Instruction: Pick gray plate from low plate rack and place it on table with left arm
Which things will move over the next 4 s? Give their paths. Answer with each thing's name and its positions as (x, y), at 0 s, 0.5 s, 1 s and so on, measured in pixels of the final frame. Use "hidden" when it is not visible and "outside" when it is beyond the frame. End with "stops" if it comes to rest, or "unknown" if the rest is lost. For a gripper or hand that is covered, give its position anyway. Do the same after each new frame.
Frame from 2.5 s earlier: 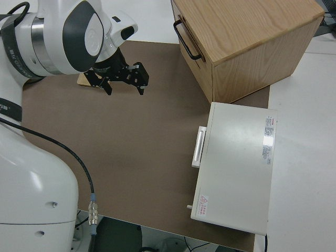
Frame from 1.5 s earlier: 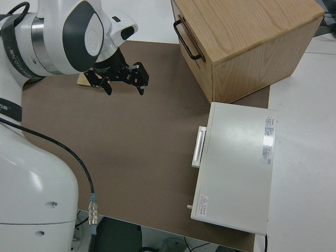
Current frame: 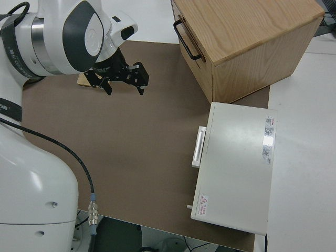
gray plate: hidden hidden hidden (14, 123) (18, 126) (21, 128) (23, 130) stops

